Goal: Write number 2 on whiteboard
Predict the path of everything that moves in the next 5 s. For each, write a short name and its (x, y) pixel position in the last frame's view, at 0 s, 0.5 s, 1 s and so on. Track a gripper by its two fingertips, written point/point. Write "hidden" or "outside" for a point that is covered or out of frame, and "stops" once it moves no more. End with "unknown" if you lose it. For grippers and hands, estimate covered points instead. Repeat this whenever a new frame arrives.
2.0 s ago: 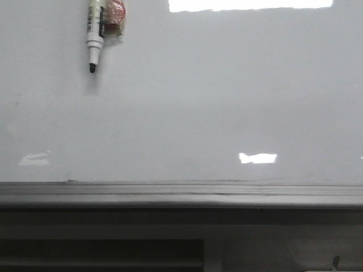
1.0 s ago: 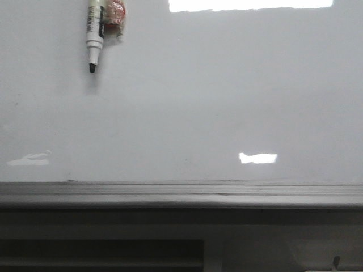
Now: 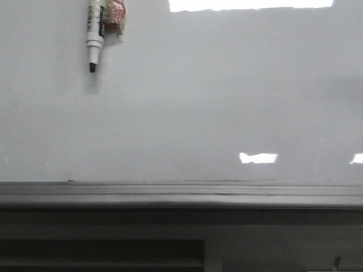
black whiteboard marker with taped red magnet: (98, 24) (98, 24) (98, 24) (98, 28) (94, 37) (118, 41) (178, 52) (196, 46) (196, 46) (198, 9) (271, 0)
left gripper: outside outside (107, 7)/(65, 23) (107, 24)/(85, 33) (98, 58)/(87, 60) (113, 73)/(101, 73) (167, 86)/(154, 84) (185, 75)/(173, 74) (185, 76)/(173, 74) outside outside

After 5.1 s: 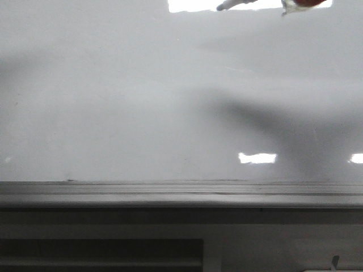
black whiteboard marker with taped red magnet: (289, 0) (299, 0) (273, 6) (295, 0) (308, 13) (274, 69) (320, 76) (336, 19) (310, 0) (282, 0) (258, 0)
right gripper: outside outside outside outside outside (284, 60)/(295, 67) (345, 53)/(349, 62) outside outside outside outside

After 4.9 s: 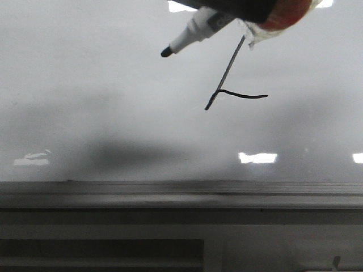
black whiteboard marker with taped red magnet: (260, 0) (251, 0) (110, 0) (71, 20) (96, 31) (98, 30) (97, 32) stops
left gripper: (267, 10)/(241, 7) (256, 9)/(233, 6) outside (100, 28)/(88, 36) (106, 30)/(92, 38) outside outside outside outside outside outside

